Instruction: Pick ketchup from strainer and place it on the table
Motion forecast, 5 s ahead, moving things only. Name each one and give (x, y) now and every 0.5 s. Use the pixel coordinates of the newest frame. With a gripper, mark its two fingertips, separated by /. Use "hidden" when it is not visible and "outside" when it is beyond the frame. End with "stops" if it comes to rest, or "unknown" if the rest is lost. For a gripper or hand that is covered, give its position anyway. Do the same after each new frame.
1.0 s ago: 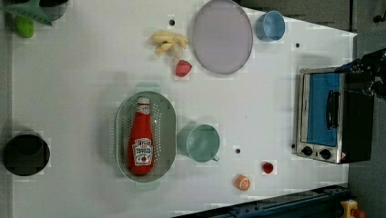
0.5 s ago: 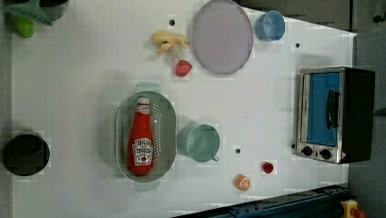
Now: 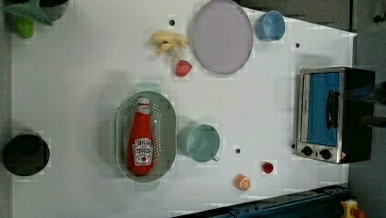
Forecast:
red ketchup bottle: (141, 138) (141, 138) (141, 138) (141, 138) (141, 138) (142, 137) (143, 133) (156, 138) (179, 138) (217, 116) (270, 84)
black robot gripper: (343, 95)/(361, 121) (231, 137)/(244, 137) (184, 147)/(196, 149) (144, 156)/(157, 160) (137, 162)/(149, 164) (134, 154)/(147, 155) (134, 146)/(146, 148) (146, 151)/(158, 153) (167, 151)/(182, 153) (206, 128)/(221, 133) (262, 88)/(274, 99)

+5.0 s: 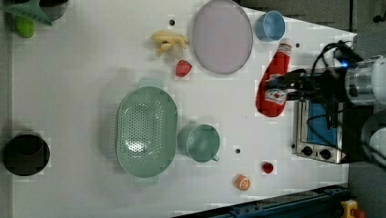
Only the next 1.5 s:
red ketchup bottle: (274, 81) (303, 84) (289, 102) (268, 107)
black robot gripper: (266, 85)/(279, 96) (297, 86)/(310, 98) (283, 103)/(294, 114) (262, 107)/(273, 117)

